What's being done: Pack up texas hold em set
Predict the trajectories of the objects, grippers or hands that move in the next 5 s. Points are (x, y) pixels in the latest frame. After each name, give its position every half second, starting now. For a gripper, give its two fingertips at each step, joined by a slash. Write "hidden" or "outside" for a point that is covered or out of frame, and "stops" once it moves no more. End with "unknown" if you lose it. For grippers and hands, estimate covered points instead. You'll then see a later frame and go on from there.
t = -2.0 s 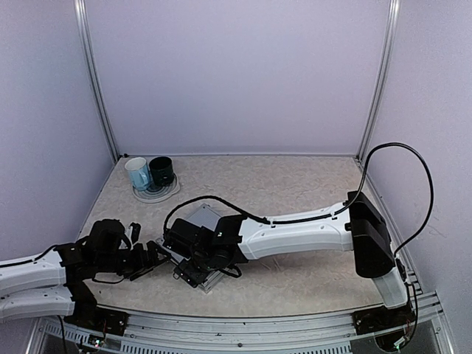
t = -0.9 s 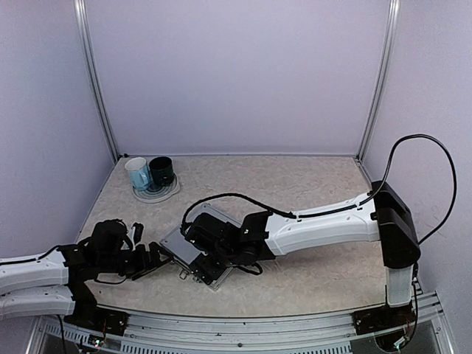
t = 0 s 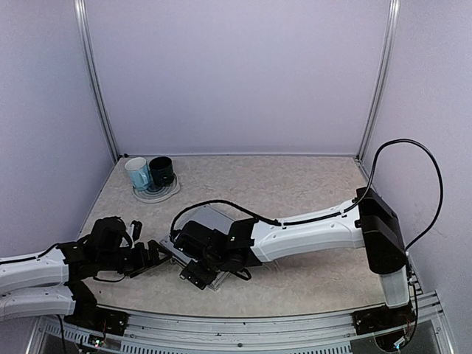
robot's left gripper: (152, 264)/(171, 254) (159, 268)/(174, 260) (170, 272)/(184, 266) (178, 273)/(191, 267) (183, 273)/(195, 264) (186, 274)/(196, 264) (188, 268)/(194, 258) (173, 264)/(184, 258) (170, 269)/(183, 261) (175, 267)/(186, 259) (178, 272)/(185, 267)
robot's right gripper: (191, 275)/(209, 252) (192, 272)/(209, 252) (195, 270)/(212, 251) (196, 269)/(212, 251) (199, 267)/(215, 250) (201, 267)/(216, 250) (201, 267)/(216, 250) (205, 271)/(224, 251) (197, 276)/(215, 252) (196, 270)/(213, 250) (197, 270)/(213, 250)

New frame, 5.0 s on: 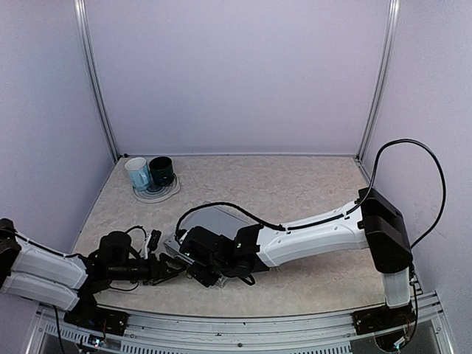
robot's left gripper: (178, 272)/(186, 266) (177, 271)/(182, 269) (184, 271)/(188, 270) (186, 272)/(188, 272) (189, 271)/(192, 271) stops

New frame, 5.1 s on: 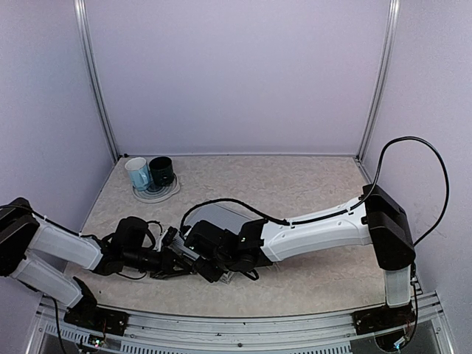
robot's left gripper: (190, 269)/(192, 268) (192, 267)/(194, 265) (195, 261)/(198, 259) (195, 261)/(198, 259) (193, 260)/(196, 258) (175, 247)/(187, 245) (162, 235)/(179, 236) (166, 236)/(186, 243) (170, 236)/(191, 250) (206, 201)/(228, 229) (200, 219)/(203, 255)
robot's right gripper: (201, 267)/(216, 249) (202, 265)/(217, 248) (202, 264)/(217, 247) (202, 264)/(217, 247) (202, 264)/(217, 247) (203, 264)/(218, 247) (205, 263)/(219, 247) (211, 263)/(224, 246) (218, 267)/(235, 247) (238, 263)/(255, 243) (245, 259)/(261, 241)

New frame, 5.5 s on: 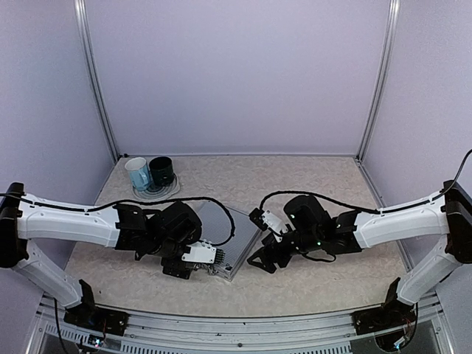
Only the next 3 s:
robot's left gripper: (197, 236)/(191, 269) (201, 235)/(193, 267) (201, 236)/(193, 267) (203, 236)/(195, 267) (202, 236)/(197, 268) (197, 205)/(205, 239) (120, 173)/(149, 175)
robot's right gripper: (249, 261)/(263, 243) (248, 262)/(262, 245) (248, 264)/(261, 247) (248, 265)/(261, 248) (248, 265)/(262, 248) (262, 236)/(281, 221) (300, 190)/(326, 182)

